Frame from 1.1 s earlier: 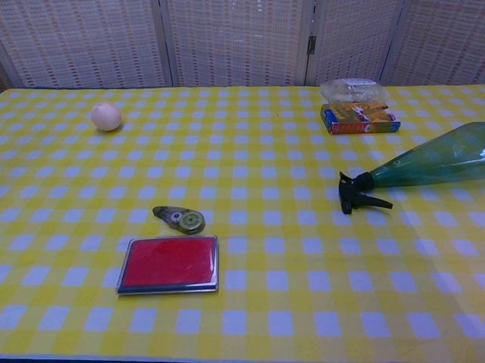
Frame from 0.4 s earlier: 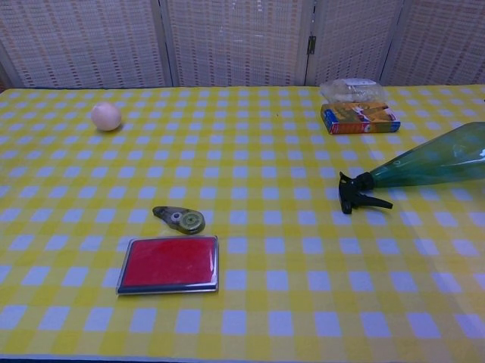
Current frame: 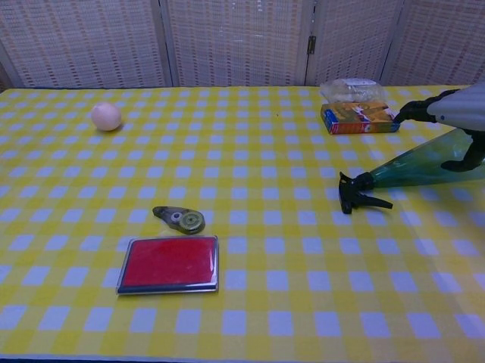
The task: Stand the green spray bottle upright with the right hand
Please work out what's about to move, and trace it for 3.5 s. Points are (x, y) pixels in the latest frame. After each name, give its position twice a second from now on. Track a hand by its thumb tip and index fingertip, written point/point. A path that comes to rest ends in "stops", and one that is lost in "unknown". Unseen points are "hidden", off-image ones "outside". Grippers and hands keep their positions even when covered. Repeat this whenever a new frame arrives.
green spray bottle: (437, 164) (437, 164) (424, 159) (390, 120) (379, 107) (388, 118) (411, 124) (407, 122)
right robot hand: (443, 166)/(395, 121) (424, 184)/(377, 144) (402, 175)/(377, 154) (374, 115)/(361, 86) (380, 87)/(383, 57) (390, 98)/(398, 61) (414, 92)/(418, 29) outside

